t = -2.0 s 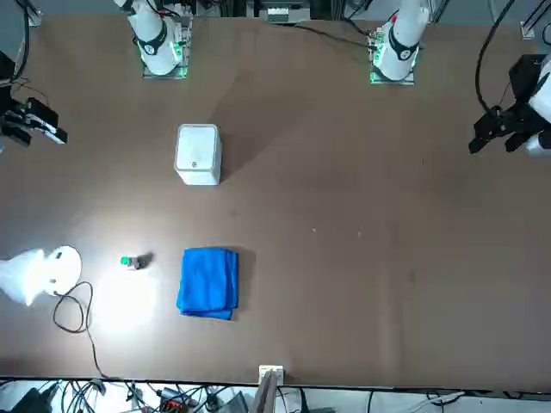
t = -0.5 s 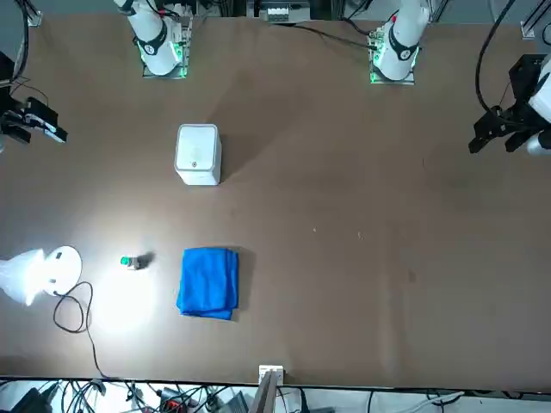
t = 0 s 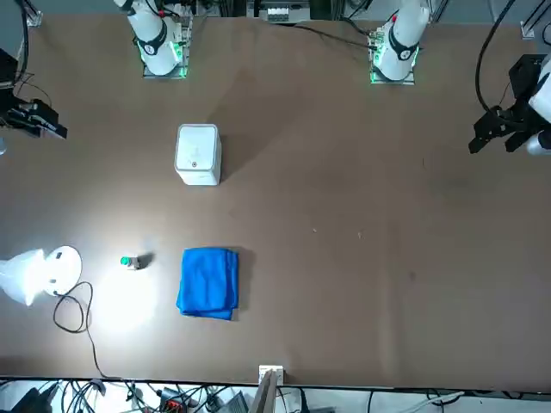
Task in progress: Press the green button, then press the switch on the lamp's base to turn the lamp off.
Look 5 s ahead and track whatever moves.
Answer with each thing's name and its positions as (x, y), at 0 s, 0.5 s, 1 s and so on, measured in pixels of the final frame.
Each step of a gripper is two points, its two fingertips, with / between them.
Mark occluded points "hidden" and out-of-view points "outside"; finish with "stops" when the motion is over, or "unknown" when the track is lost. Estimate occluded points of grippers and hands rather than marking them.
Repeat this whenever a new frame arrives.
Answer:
left gripper: (65, 137)/(39, 136) (77, 143)/(67, 145) (102, 206)/(96, 208) (113, 229)/(109, 230) (124, 251)/(121, 252) (130, 262)/(128, 263) stops

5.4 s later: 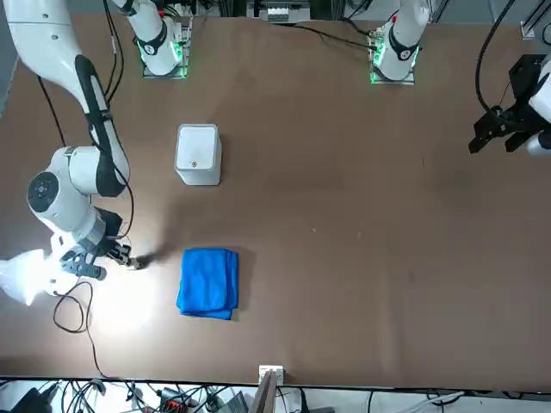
left gripper: (132, 262)/(129, 264) (125, 255)/(122, 258) (104, 230)/(102, 234) (72, 206)/(70, 210) (47, 211)/(45, 215) (56, 226)/(53, 231) (62, 241)/(59, 245) (63, 248)/(60, 250) (64, 250)/(61, 253) stops

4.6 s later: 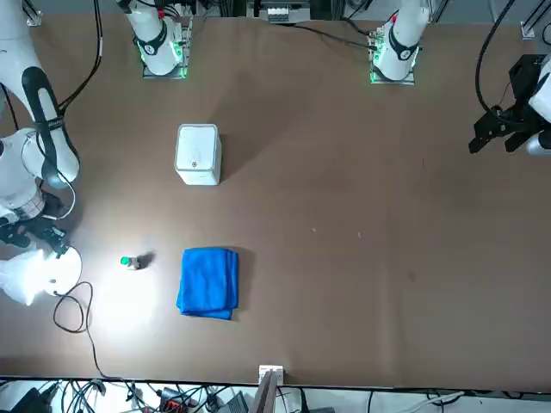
left gripper: (65, 251)/(62, 254) (67, 252)/(64, 255) (67, 253)/(64, 256) (67, 253)/(64, 256) (69, 254)/(65, 257) (69, 228)/(65, 231) (68, 193)/(65, 196) (71, 155)/(68, 160) (88, 144)/(53, 145) (107, 151)/(71, 151) (98, 148)/(63, 150)

